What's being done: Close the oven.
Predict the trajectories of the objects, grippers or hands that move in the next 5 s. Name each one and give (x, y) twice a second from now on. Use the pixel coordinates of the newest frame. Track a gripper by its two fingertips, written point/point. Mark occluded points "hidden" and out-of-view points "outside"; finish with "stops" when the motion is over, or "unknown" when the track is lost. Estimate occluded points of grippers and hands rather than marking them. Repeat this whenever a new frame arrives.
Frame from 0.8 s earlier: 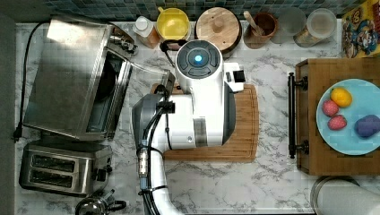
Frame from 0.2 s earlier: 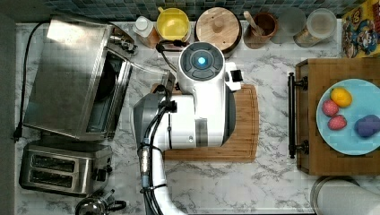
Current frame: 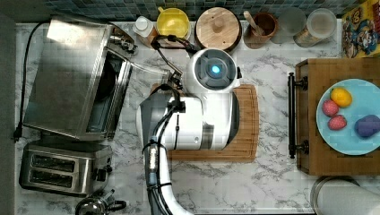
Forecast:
gripper: (195, 90)/(190, 87) (196, 89)/(192, 86) (195, 97)/(191, 95) (188, 104)/(184, 103) (183, 111)/(179, 111) (183, 114)/(180, 113) (171, 114)/(168, 113) (169, 114)/(165, 113) (167, 114)/(164, 113) (163, 112)/(159, 111) (163, 109)/(159, 109)

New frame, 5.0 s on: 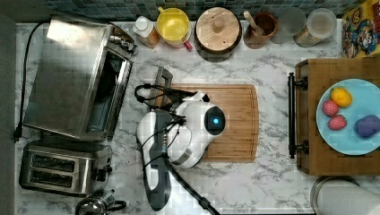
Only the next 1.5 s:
glass toaster oven door: (138, 105) (135, 103) (127, 101) (113, 97)
gripper: (163, 109)/(159, 109) (156, 106)/(151, 105) (139, 101)/(134, 101) (95, 99)/(90, 100)

